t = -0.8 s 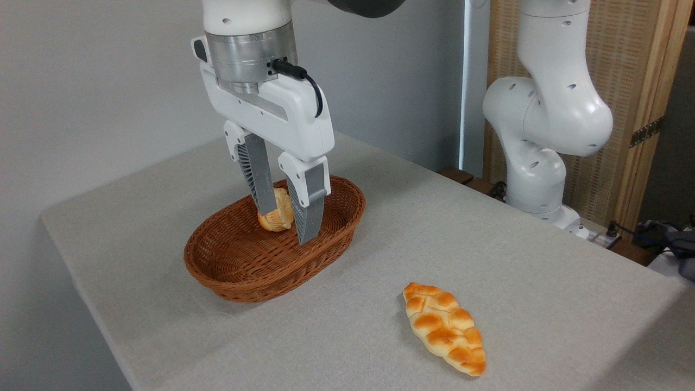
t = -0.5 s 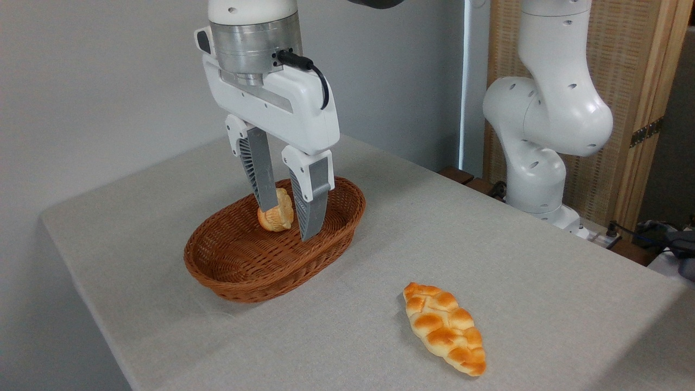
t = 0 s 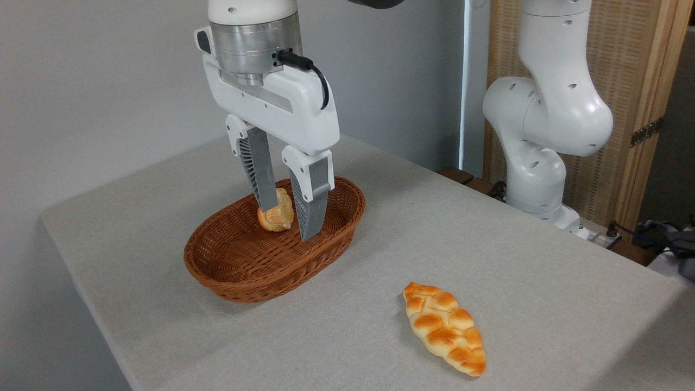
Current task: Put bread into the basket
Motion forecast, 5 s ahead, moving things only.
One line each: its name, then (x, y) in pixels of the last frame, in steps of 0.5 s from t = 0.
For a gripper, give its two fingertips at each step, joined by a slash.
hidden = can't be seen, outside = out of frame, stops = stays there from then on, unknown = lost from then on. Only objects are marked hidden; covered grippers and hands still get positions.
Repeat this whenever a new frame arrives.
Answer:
robot gripper: (268, 211)/(305, 241) (282, 213)/(320, 243) (298, 215)/(333, 249) (313, 217)/(345, 254) (339, 225)/(361, 266) (379, 241)/(382, 286) (420, 256)/(402, 307) (438, 277)/(409, 325) (444, 287)/(411, 333) (447, 291)/(414, 336) (448, 295)/(415, 337)

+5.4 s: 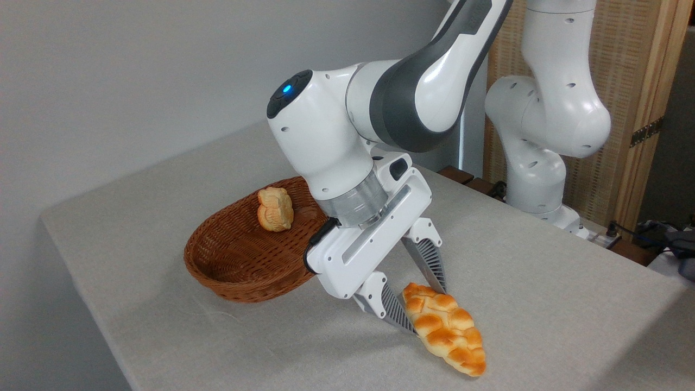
braided bread loaf: (445, 328) (445, 329) (446, 330) (446, 329) (447, 323) (415, 302) (367, 270) (319, 229) (283, 207) (279, 222) (283, 243)
robot gripper: (445, 298)/(417, 335) (441, 300)/(420, 331) (437, 303)/(422, 323) (436, 302)/(423, 320) (437, 294)/(424, 312) (404, 279)/(394, 295) (356, 254)/(351, 268) (309, 220)/(308, 231) (273, 202)/(277, 213) (260, 200)/(273, 217) (252, 201)/(274, 225)

